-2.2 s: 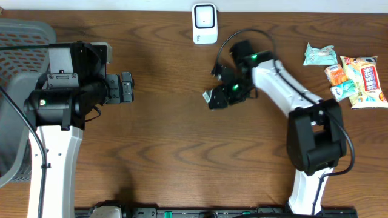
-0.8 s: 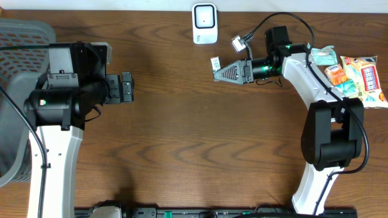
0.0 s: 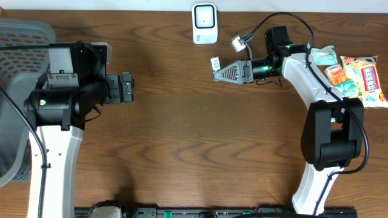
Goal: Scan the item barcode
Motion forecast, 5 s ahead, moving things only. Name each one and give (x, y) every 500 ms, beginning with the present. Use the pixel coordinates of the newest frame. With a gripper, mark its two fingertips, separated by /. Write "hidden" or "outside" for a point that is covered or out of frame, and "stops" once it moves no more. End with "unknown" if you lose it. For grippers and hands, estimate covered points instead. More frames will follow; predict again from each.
small dark green box with round white label: (216, 65) (215, 66) (209, 71) (213, 85) (219, 96) (225, 105) stops
right gripper: (214, 75)/(215, 79) (213, 76)/(214, 80) (207, 82)/(209, 85) (210, 95)/(214, 93) (216, 98)/(224, 99) (221, 99)/(234, 105) (214, 92)/(244, 96) (210, 93)/(246, 107) (209, 100)/(244, 113) (211, 102)/(241, 111) (215, 103)/(237, 110)

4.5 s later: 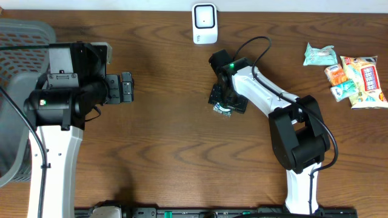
small dark green box with round white label: (225, 105) (225, 106) (223, 99) (221, 88) hidden hidden hidden hidden hidden hidden hidden
right gripper: (211, 102)/(241, 111) (215, 103)/(237, 110) (215, 97)/(233, 101) (211, 78)/(228, 81) (204, 39)/(220, 40) (201, 8)/(216, 8) (199, 7)/(214, 7) (199, 9)/(214, 9) (203, 10)/(218, 10) (243, 11)/(257, 11) (303, 21)/(320, 24)

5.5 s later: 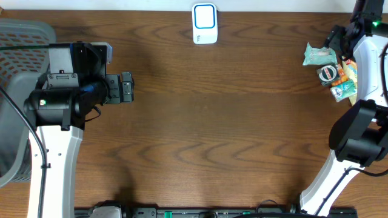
right gripper: (325, 46)/(352, 58) (313, 60)/(343, 66) (301, 74)/(335, 73) (289, 97)/(327, 98) (281, 121)/(319, 132) (277, 122)/(315, 134) (275, 120)/(312, 127) (271, 117)/(309, 115) (269, 119)/(307, 111) (269, 123)/(306, 114) (272, 126)/(308, 119)

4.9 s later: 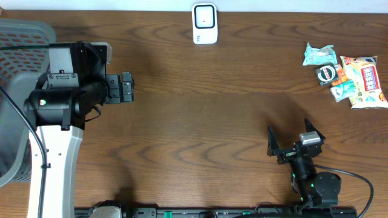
left gripper: (89, 84)/(132, 84) (89, 84)/(132, 84) (89, 84)/(132, 84) (89, 84)/(132, 84) (89, 84)/(132, 84) (89, 84)/(132, 84) (91, 98)/(134, 97) (94, 115)/(136, 114) (97, 130)/(137, 129) (100, 133)/(138, 133) (101, 122)/(137, 124)
right gripper: (269, 126)/(306, 118) (276, 125)/(312, 120) (278, 124)/(315, 121) stops

